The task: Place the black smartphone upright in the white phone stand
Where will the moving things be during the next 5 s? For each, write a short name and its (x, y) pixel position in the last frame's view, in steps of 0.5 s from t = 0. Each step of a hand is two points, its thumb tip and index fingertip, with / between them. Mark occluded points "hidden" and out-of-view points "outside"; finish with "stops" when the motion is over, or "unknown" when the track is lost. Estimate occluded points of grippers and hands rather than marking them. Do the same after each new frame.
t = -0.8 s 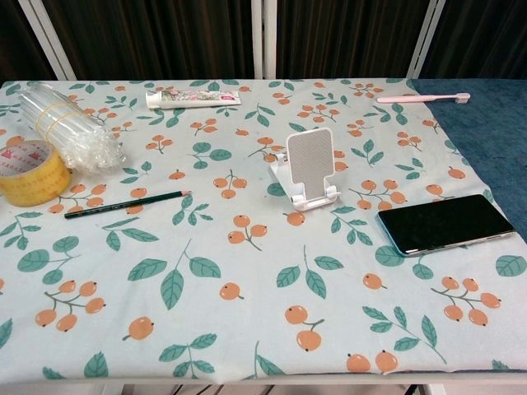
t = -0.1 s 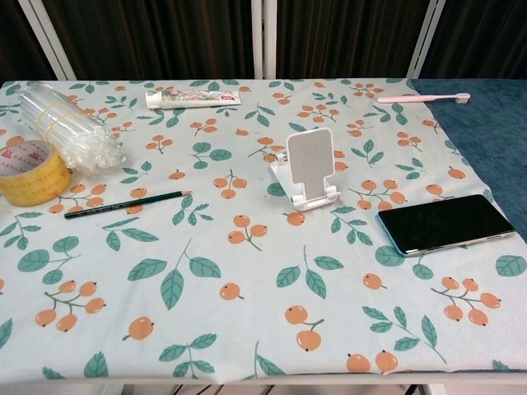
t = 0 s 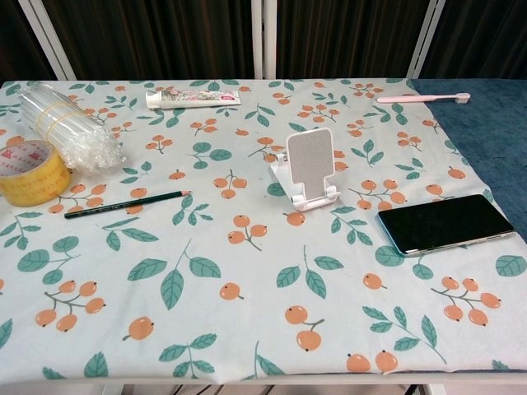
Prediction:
black smartphone: (445, 225) (445, 225) (445, 225) (445, 225) (445, 225) (445, 225) (444, 224) (442, 220) (442, 214) (445, 155) (442, 80)
right robot hand: outside outside (487, 233)/(426, 165) (475, 245)/(417, 177) (469, 246)/(417, 174) (468, 246)/(420, 172) (466, 245)/(420, 172) (465, 243)/(432, 167) (463, 238)/(453, 155) (466, 181)/(459, 94) (465, 107)/(454, 27)

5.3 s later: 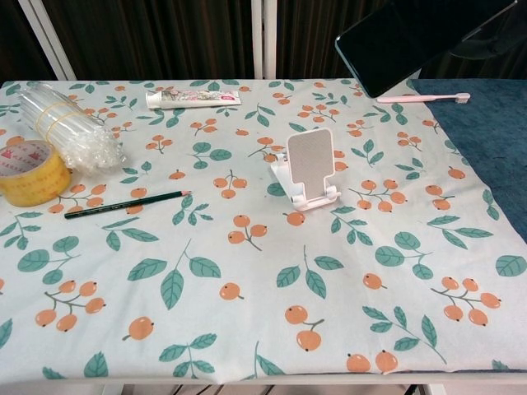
black smartphone: (424, 30) (357, 50) (341, 76) (325, 106) (322, 123) (318, 132) (315, 135) stops
right robot hand: (451, 52)/(428, 0) (405, 31)/(324, 0) (372, 50)/(275, 17) (355, 78)/(247, 54) (351, 98)/(244, 82) (348, 110)/(245, 95) (345, 114)/(243, 98) (341, 115)/(239, 99) (348, 115)/(245, 98) (352, 92)/(239, 67) outside

